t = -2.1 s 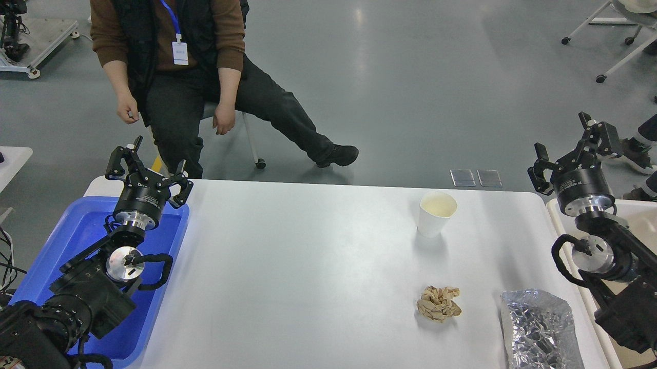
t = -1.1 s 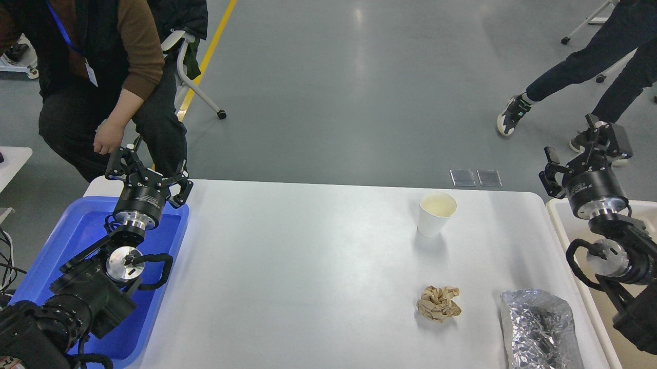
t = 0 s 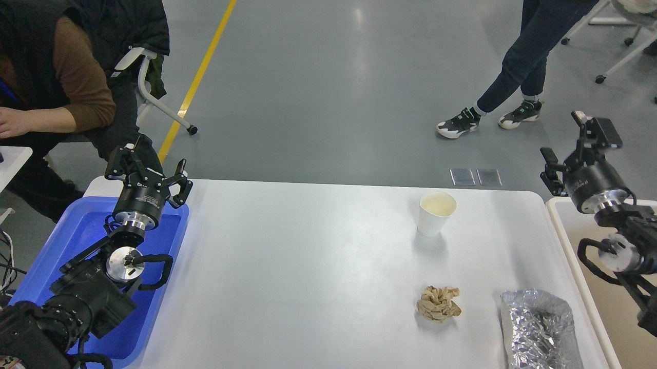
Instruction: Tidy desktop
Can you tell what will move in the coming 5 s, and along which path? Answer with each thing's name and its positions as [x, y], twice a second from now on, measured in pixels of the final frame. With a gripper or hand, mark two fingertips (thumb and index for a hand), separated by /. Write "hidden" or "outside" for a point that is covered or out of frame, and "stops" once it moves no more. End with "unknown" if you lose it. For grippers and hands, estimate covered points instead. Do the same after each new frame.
white paper cup: [436, 214] [436, 214] [436, 214] [436, 214] [436, 214] [436, 214] [436, 214] [436, 214] [436, 213] [434, 205] [441, 178]
hand on the left: outside outside outside [10, 122]/[3, 116] outside outside outside outside [59, 155]/[57, 163] stops
hand on the right: [1, 114]/[0, 124] [1, 97]/[0, 110] [2, 108]/[0, 119] [9, 106]/[7, 115] [37, 120]/[34, 128] [81, 152]/[73, 160] [84, 165]/[78, 174] [78, 165]/[76, 174] [71, 165]/[75, 173] stops
robot's right gripper: [580, 100]/[548, 135] [555, 83]/[550, 119] [513, 107]/[534, 128] [460, 141]/[489, 151] [437, 169]/[466, 176] [431, 185]/[461, 191] [434, 190]/[463, 196] [431, 194]/[452, 198] [435, 198]/[439, 199] [438, 198]/[438, 198] [442, 172]/[442, 172]

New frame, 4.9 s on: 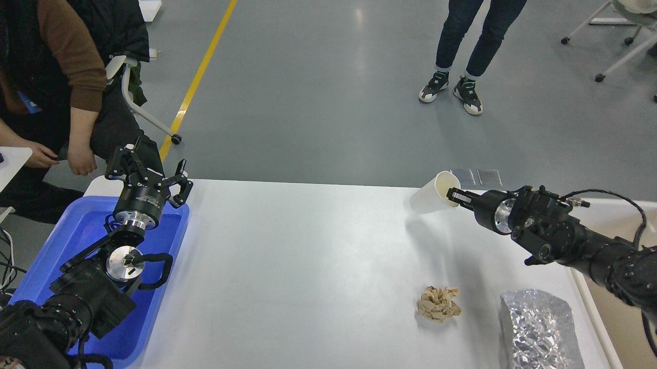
white paper cup: [435, 193] [460, 127] [532, 49] [609, 10] hidden hidden [649, 245] [640, 266] hidden hidden hidden
robot's right gripper: [439, 183]/[439, 183] [466, 118]/[466, 118] [542, 31]/[542, 31] outside outside outside outside outside outside outside outside

